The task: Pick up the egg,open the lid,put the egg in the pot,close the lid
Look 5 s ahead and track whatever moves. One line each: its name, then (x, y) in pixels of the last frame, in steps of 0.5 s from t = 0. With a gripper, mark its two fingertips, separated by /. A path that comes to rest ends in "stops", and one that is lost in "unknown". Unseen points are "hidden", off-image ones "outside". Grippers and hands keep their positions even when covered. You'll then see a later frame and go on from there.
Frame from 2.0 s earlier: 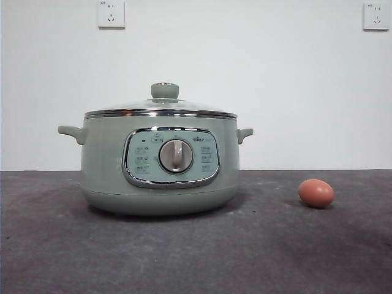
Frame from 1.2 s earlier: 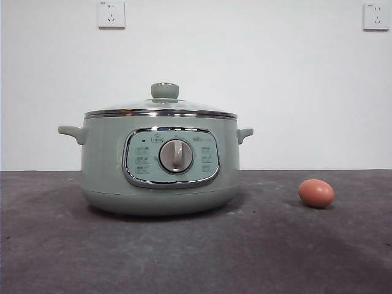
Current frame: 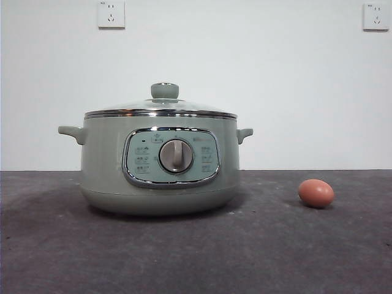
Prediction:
glass pot lid with knob: (161, 104) (161, 104) (161, 104) (161, 104) (161, 104) (161, 104) (160, 99) (135, 60) (101, 13) hidden hidden
left gripper: outside outside outside (102, 38)/(134, 28) (146, 93)/(182, 81) (152, 99)/(183, 95) (152, 90)/(180, 89) (149, 78)/(178, 77) outside outside outside
right gripper: outside outside outside outside outside outside outside outside (333, 75)/(380, 80) (302, 153)/(352, 157) (298, 190)/(333, 191)

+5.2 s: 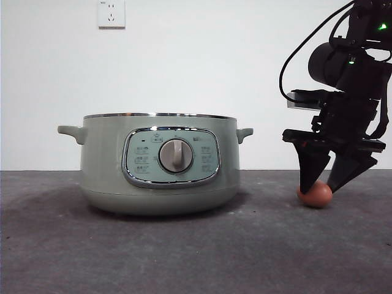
glass pot lid with knob: hidden hidden hidden hidden hidden hidden hidden (106, 12) (156, 72) (161, 89) (161, 99)
brown egg: (315, 193) (313, 168) (202, 59) hidden hidden hidden hidden hidden hidden hidden hidden
left gripper: outside outside outside outside outside outside outside outside (146, 58)/(175, 53) (153, 78)/(180, 75) (154, 93)/(180, 90)
right gripper: (303, 194)/(329, 194) (301, 167)/(327, 165) (192, 54)/(215, 63) (157, 138)/(182, 142) (149, 158)/(192, 162) (148, 144)/(196, 149) outside outside outside outside outside

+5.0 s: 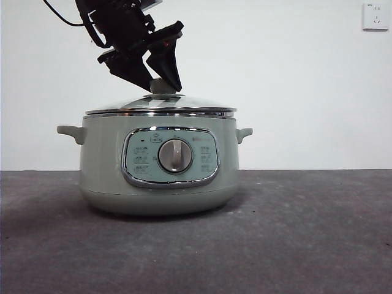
left gripper: (154, 93)/(180, 91) (155, 96)/(181, 94) (155, 96)/(182, 94) (154, 97)/(181, 95) (154, 98)/(180, 96) (153, 98)/(182, 95) (151, 98)/(188, 93) (148, 71)/(180, 60) outside outside outside

